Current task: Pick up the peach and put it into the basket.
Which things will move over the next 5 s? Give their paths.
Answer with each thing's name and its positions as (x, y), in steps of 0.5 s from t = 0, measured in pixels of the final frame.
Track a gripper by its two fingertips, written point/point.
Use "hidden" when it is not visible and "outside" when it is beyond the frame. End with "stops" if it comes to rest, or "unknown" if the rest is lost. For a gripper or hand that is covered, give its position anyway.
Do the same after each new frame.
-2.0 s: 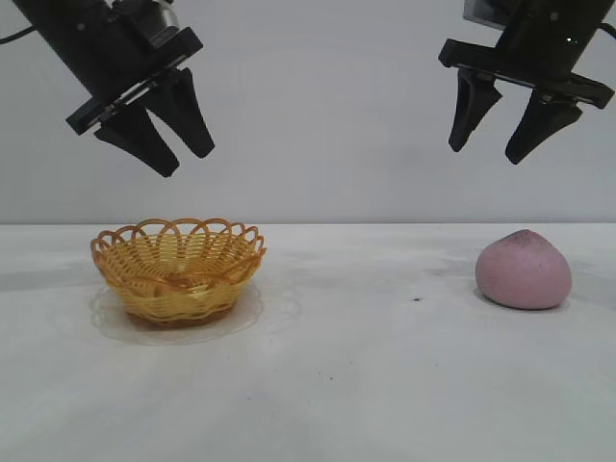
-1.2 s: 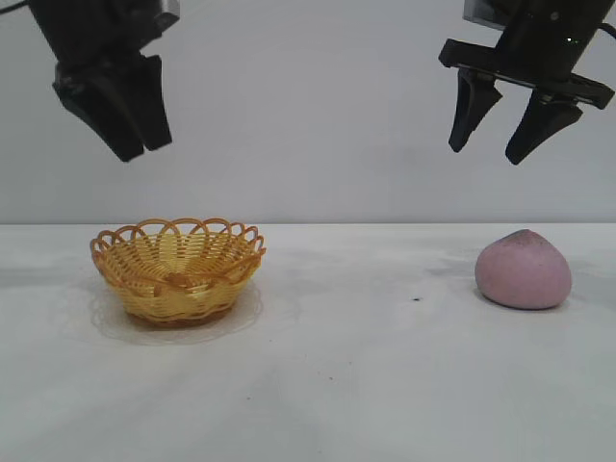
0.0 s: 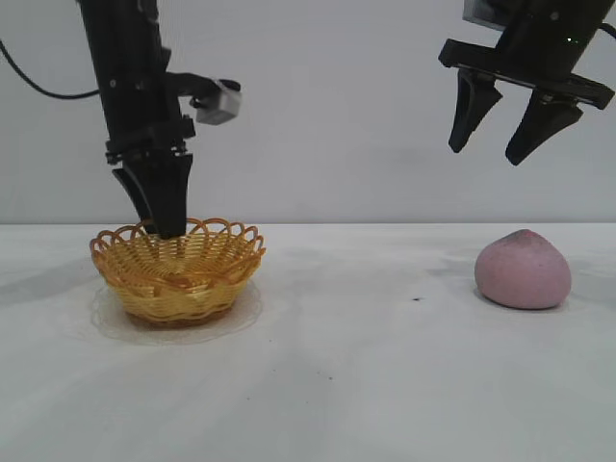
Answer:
yellow wicker basket: (178, 272) (201, 256) (265, 206) (299, 184) (339, 236) (329, 264) stops
robot's left gripper: (166, 248)/(174, 249) (183, 247)/(183, 247) (196, 202)/(196, 202) (217, 183)/(217, 183) (256, 256)/(256, 256) (248, 285)/(259, 277) (250, 277)/(305, 239) (107, 200)/(162, 194) outside/(33, 198) outside outside

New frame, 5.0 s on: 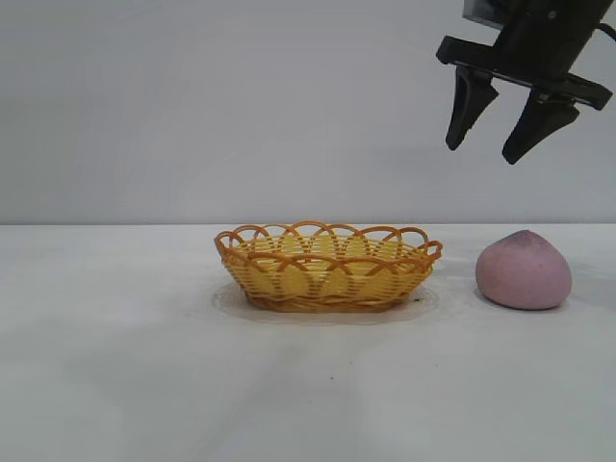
pink peach: (523, 271) (523, 271) (523, 271) (523, 271) (523, 271) (523, 271) (523, 272) (500, 244) (419, 138) (332, 177) (334, 248)
robot's right gripper: (457, 158)/(493, 168) (457, 160)/(493, 170) (457, 160)/(493, 170) (466, 153)/(503, 161) (511, 134)/(547, 141) (510, 204)/(532, 207) (511, 259)/(532, 259) (516, 248)/(516, 248) (410, 130)/(410, 130) (328, 165)/(328, 165) (321, 230)/(337, 231)

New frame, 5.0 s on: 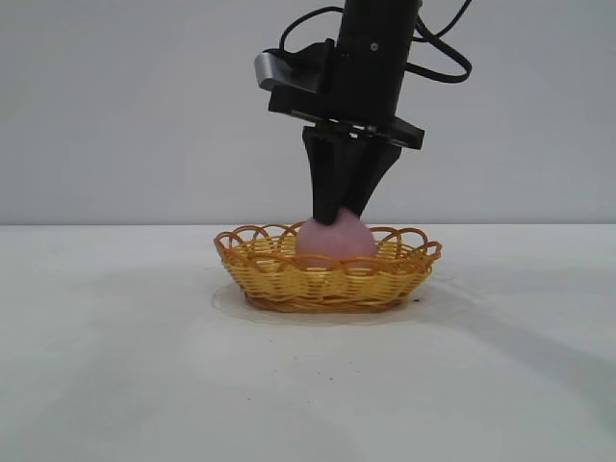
robot's right gripper: (321, 230)/(337, 231) (303, 185)/(338, 192) (403, 146)/(434, 151) (497, 140)/(530, 147) (534, 140)/(571, 147) (560, 99)/(601, 103) outside outside stops

